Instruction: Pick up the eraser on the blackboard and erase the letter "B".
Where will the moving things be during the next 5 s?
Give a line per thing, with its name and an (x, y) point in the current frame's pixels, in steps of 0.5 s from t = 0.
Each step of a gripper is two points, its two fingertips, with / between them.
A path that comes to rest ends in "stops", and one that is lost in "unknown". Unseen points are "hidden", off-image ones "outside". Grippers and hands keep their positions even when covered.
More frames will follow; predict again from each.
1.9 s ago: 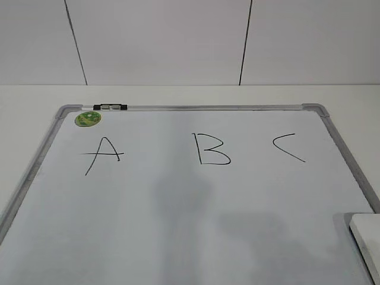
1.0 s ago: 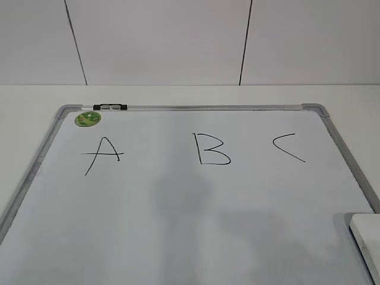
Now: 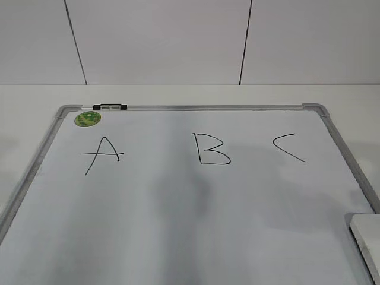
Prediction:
robot's left gripper: outside outside outside/(7, 139) (17, 155)/(31, 157) (24, 162)/(38, 163) (28, 165)/(41, 166) (36, 166)/(38, 166) stops
robot's right gripper: outside outside outside outside outside outside outside outside outside (372, 242)/outside (364, 248)/outside

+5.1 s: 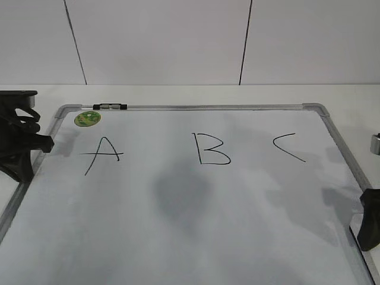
white eraser: (379, 249) (379, 249) (379, 249) (379, 249) (379, 249) (379, 244) (355, 194) (306, 150) (244, 136) (230, 145) (214, 152)
robot's right gripper: (363, 249)/outside (362, 261)/outside (365, 261)/outside (364, 260)/outside (366, 260)/outside (370, 258)/outside (365, 216)/outside (273, 134)/(305, 131) (223, 131)/(249, 127) (217, 139)/(242, 136) (205, 144)/(230, 139)

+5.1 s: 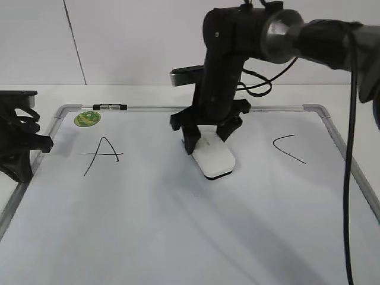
white eraser: (210, 153) (208, 154) (233, 143) (218, 150) (189, 162) (203, 155) (229, 144) (187, 162) (210, 151) (228, 135) (235, 111)
robot's right gripper: (190, 150)/(215, 144) (182, 154)/(207, 146) (219, 137)/(245, 134) (201, 144)/(227, 138) (164, 162)/(190, 152) (196, 144)/(221, 139) (214, 138)/(239, 134) (160, 163)/(187, 154) (172, 155)/(198, 149) (209, 139)/(234, 136) (212, 115)/(239, 112)

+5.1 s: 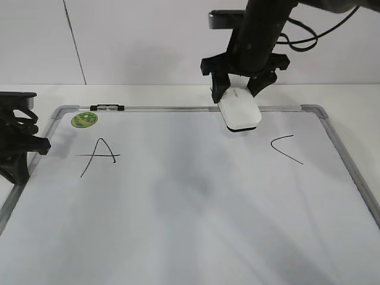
white eraser: (237, 105) (284, 102) (335, 123) (358, 144) (346, 162) (342, 171) stops
robot's left gripper: (31, 169)/(32, 169) (30, 169)/(32, 169) (30, 169)/(32, 169) (30, 169)/(32, 169) (30, 169)/(32, 170) (30, 169)/(32, 170) (30, 169)/(32, 170) (30, 169)/(32, 169) (30, 169)/(32, 169) (20, 167)/(38, 169) (2, 143)/(22, 146)
robot's right gripper: (215, 100)/(243, 98) (261, 96)/(293, 92) (324, 124)/(360, 122) (340, 151)/(374, 153) (323, 159)/(355, 161) (320, 167)/(351, 169) (320, 168)/(352, 169) (321, 164)/(358, 165) (321, 132)/(356, 134) (328, 107)/(360, 110) (339, 75)/(373, 82)

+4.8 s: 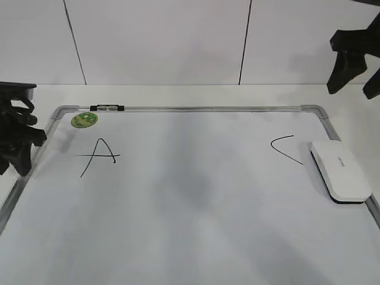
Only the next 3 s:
robot's left gripper: (18, 158)/(37, 160) outside outside outside stops
robot's right gripper: (332, 91)/(364, 96) (359, 79)/outside outside outside stops

